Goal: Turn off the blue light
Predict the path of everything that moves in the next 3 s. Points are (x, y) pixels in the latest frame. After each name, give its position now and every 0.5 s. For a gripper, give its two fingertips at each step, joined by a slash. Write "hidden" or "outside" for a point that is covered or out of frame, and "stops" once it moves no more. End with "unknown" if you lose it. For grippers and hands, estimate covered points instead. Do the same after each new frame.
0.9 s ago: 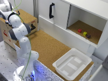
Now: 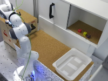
gripper: (10, 19)/(10, 19) (10, 19)/(10, 20) (10, 16)/(10, 16) (14, 15)/(9, 17) (14, 16)/(8, 17) (18, 16)/(12, 18) (26, 20)/(20, 22)

